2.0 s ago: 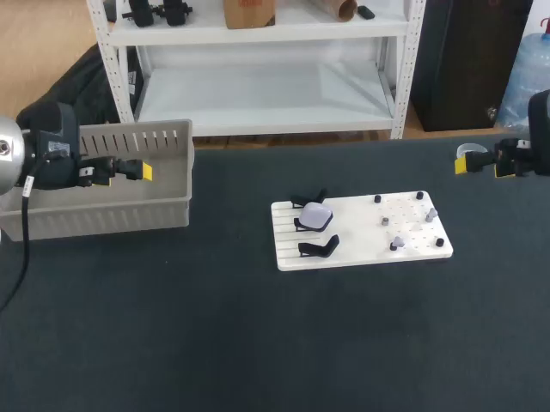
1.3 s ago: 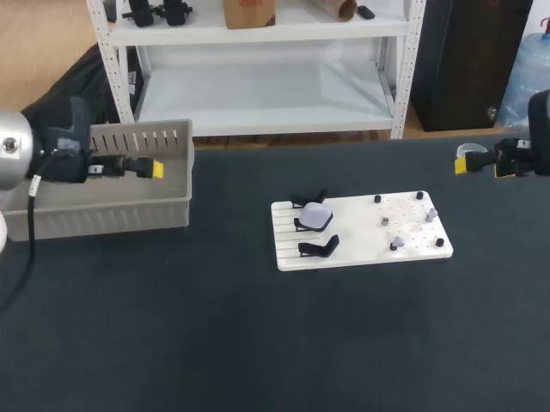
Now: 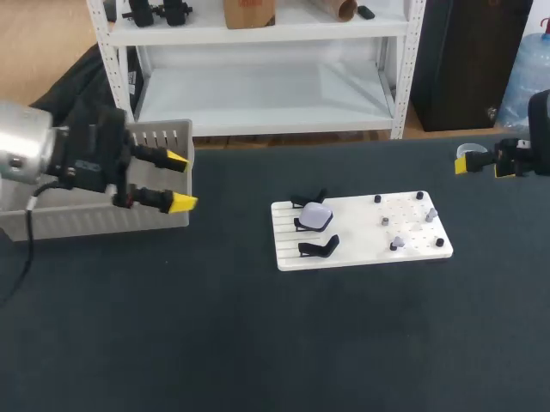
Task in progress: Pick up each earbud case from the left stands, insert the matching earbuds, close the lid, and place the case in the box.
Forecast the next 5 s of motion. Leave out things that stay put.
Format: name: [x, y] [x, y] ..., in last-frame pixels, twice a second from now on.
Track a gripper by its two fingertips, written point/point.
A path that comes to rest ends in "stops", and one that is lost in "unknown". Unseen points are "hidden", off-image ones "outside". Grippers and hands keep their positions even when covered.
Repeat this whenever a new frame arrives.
lavender earbud case: [315, 215] [315, 215] [315, 215] [315, 215] [315, 215] [315, 215] [315, 215] [315, 215] [316, 215] [316, 213] [317, 198]
robot's left gripper: [190, 168]/[195, 202] [250, 177]/[257, 214] [282, 185]/[288, 219] [288, 192]/[294, 226] [298, 202]/[304, 231] [303, 208]/[308, 229] [307, 212]/[311, 228] [311, 212]/[314, 226] [314, 214]/[317, 226] [315, 216]/[317, 224] [318, 201]/[319, 209]

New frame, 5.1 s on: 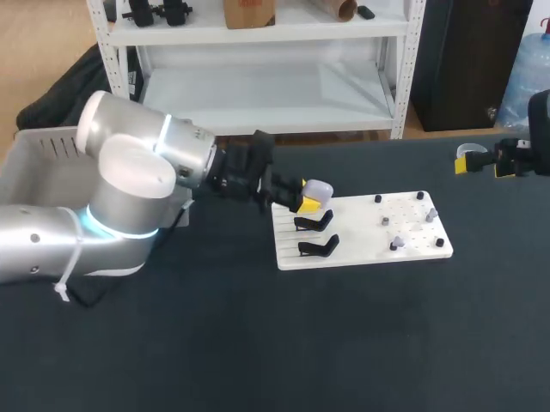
lavender earbud case: [317, 194] [325, 179] [336, 181] [347, 183] [352, 185] [349, 190] [348, 182] [348, 183] [337, 176] [315, 161] [297, 146]
robot's left gripper: [318, 197]/[318, 205] [325, 183]/[326, 191] [344, 172]/[344, 181] [354, 179]/[354, 189] [355, 189]/[354, 199] [353, 194]/[352, 205] [349, 183]/[349, 194] [353, 190]/[352, 200] [339, 181]/[340, 191] [318, 168]/[319, 177] [302, 151]/[304, 160]
robot's right gripper: [459, 169]/[497, 172] [449, 176]/[486, 178] [398, 195]/[434, 190] [372, 195]/[406, 190] [368, 193]/[402, 187] [368, 184]/[402, 178] [361, 195]/[395, 189] [361, 191]/[394, 184] [375, 189]/[409, 179] [409, 198]/[446, 183] [425, 212]/[468, 199]

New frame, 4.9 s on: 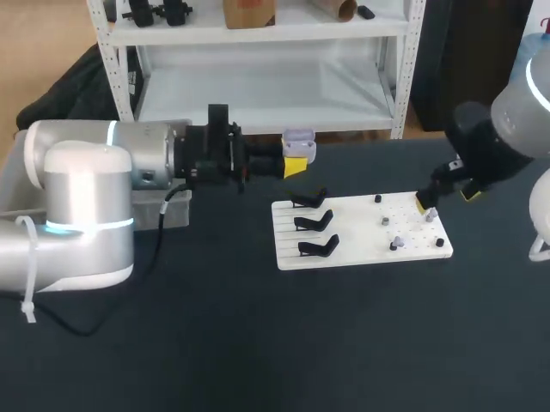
lavender earbud case: [299, 147] [290, 142] stops
robot's right gripper: [423, 209]/[465, 196] [435, 216]/[481, 200] [435, 217]/[482, 198] [428, 231]/[472, 208] [431, 224]/[452, 214] [430, 222]/[450, 214] [430, 218]/[451, 212] [427, 222]/[449, 216] [429, 222]/[447, 216] [433, 221]/[443, 218] [434, 220]/[442, 218]

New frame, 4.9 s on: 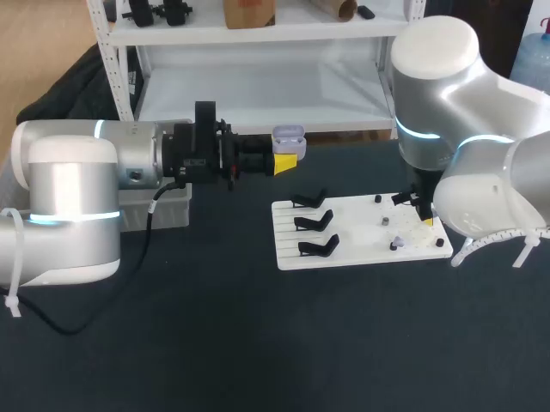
lavender earbud: [432, 213] [437, 192] hidden hidden hidden [338, 156] [315, 152] [311, 134] [304, 125] [297, 129] [291, 133]
robot's right gripper: [434, 221]/[442, 219] [436, 201]/[444, 197] [420, 198]/[428, 193] [409, 195]/[417, 189] [381, 182]/[391, 178] [327, 165]/[338, 163] [311, 159]/[322, 158] [314, 136]/[324, 136] [308, 120]/[317, 124] [298, 131]/[307, 134] [287, 139]/[295, 141]

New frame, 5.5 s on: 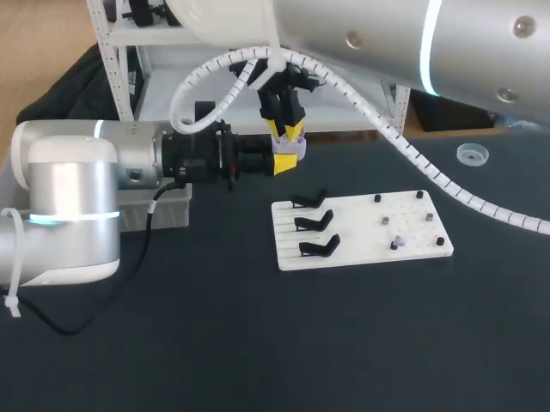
robot's right gripper: [287, 135]/[295, 138] [290, 136]/[298, 139] [292, 139]/[299, 142] [292, 143]/[300, 145] [289, 141]/[303, 146] [282, 126]/[298, 131] [310, 155]/[338, 158] [327, 157]/[391, 171] [352, 188]/[415, 206] [381, 228]/[443, 244] [383, 228]/[438, 252]

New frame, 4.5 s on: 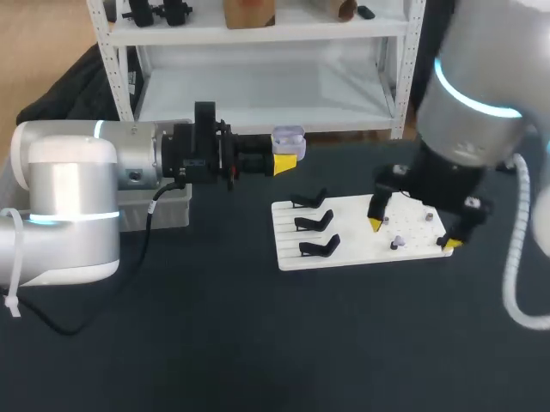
robot's right gripper: [381, 228]/[443, 244] [383, 228]/[438, 252] [389, 244]/[443, 266] [380, 239]/[428, 261] [384, 247]/[418, 263] [389, 245]/[411, 253] [387, 244]/[408, 251] [388, 246]/[404, 251] [391, 245]/[405, 250] stops

